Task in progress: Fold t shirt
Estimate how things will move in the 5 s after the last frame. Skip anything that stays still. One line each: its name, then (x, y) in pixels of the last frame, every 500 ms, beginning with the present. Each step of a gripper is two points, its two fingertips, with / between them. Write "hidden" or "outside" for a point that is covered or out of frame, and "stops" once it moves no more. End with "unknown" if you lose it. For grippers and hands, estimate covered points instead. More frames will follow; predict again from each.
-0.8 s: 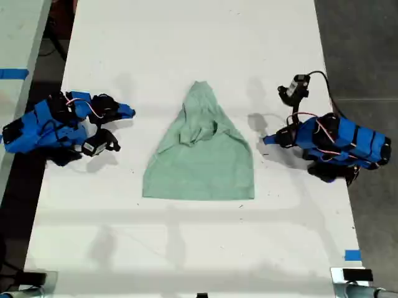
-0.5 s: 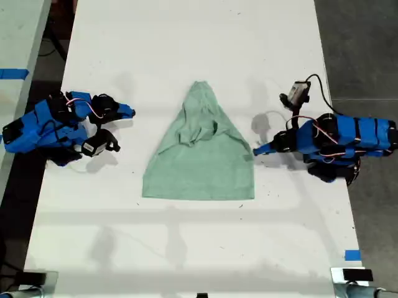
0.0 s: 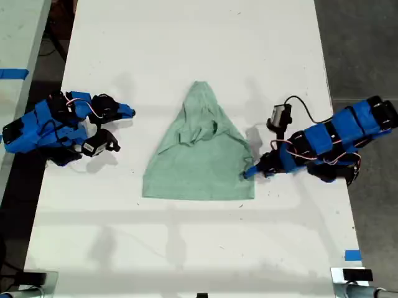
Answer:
green t-shirt: (200, 153) (201, 153) (198, 152) (196, 151) (193, 151) (191, 150) stops
robot's right gripper: (264, 175)/(249, 174) (256, 177)/(245, 176) (250, 174)/(249, 174) (232, 164)/(231, 165) (202, 171)/(201, 172) (205, 167)/(196, 171) (256, 157)/(249, 157) (264, 156)/(261, 156) stops

